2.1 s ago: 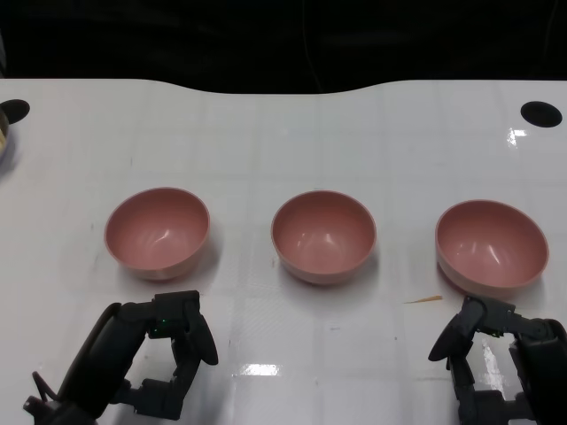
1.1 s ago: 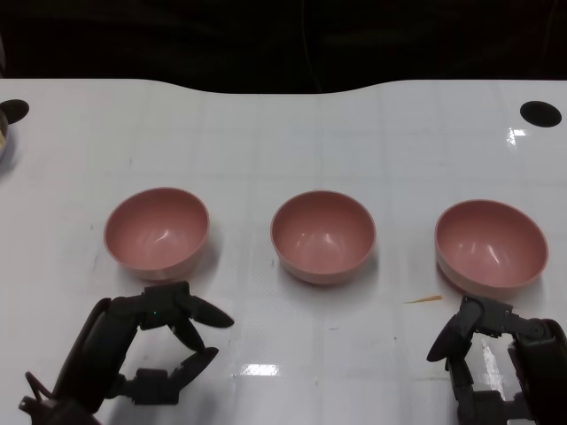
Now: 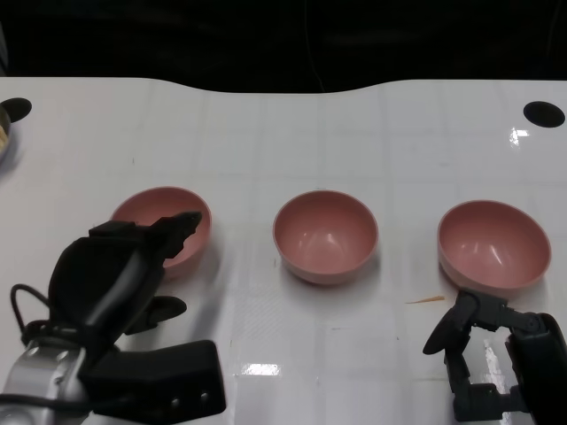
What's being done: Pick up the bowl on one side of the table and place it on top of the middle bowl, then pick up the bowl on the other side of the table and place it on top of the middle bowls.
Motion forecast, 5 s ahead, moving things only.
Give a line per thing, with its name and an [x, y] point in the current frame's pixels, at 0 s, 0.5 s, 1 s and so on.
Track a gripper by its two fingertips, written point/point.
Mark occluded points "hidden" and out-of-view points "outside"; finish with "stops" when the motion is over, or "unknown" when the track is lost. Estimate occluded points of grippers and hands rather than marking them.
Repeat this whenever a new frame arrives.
pink bowl: [158, 234] [158, 234] [155, 232] [188, 188] [253, 173] [324, 188] [331, 212] [330, 231] stops
left gripper: [186, 306]/[201, 215] [175, 297]/[188, 235] [176, 290]/[187, 250] [204, 244]/[212, 212] [260, 235]/[272, 202] [317, 252]/[334, 218] [322, 268]/[349, 222] [322, 279]/[362, 210] [325, 288]/[367, 194] [307, 292]/[347, 170] [270, 312]/[292, 197]

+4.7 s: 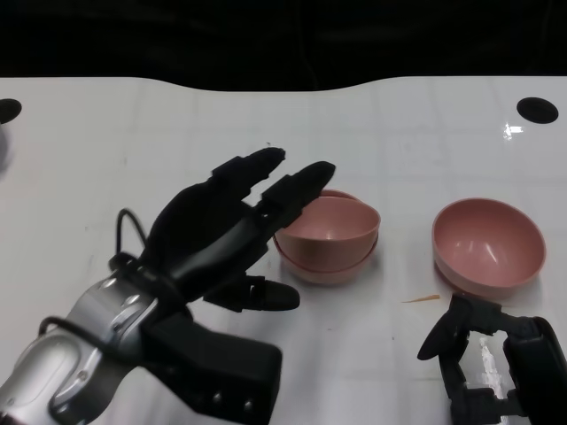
pink bowl: [492, 249] [492, 249] [492, 249] [492, 249] [492, 249] [492, 249] [482, 222] [457, 166] [387, 138] [351, 161] [341, 193]
left gripper: [299, 299]/[335, 166] [255, 319]/[271, 212] [215, 332]/[235, 294] [189, 342]/[210, 350] [188, 345]/[208, 353] [192, 348]/[211, 355] [196, 351]/[215, 356] [197, 348]/[217, 354] [201, 344]/[221, 352] stops
right gripper: [445, 352]/[418, 359] [443, 352]/[416, 358] [447, 342]/[419, 344] [454, 326]/[429, 302] [467, 311]/[448, 232] [470, 312]/[451, 244] [456, 281]/[444, 243] [429, 229]/[424, 205] [374, 204]/[367, 174] [347, 223]/[337, 193] [341, 251]/[330, 220]

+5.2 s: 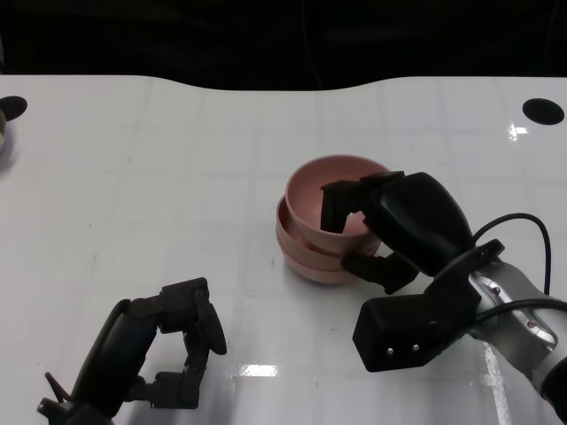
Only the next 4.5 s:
pink bowl: [341, 205] [329, 228] [329, 228] [329, 227] [332, 221] stops
right gripper: [342, 262]/[330, 231] [323, 263]/[290, 201] [326, 273]/[299, 182] [335, 304]/[307, 211] [337, 323]/[306, 232] [336, 324]/[306, 232] [358, 322]/[336, 224] [409, 342]/[388, 264] [454, 349]/[422, 334] [469, 348]/[439, 354]

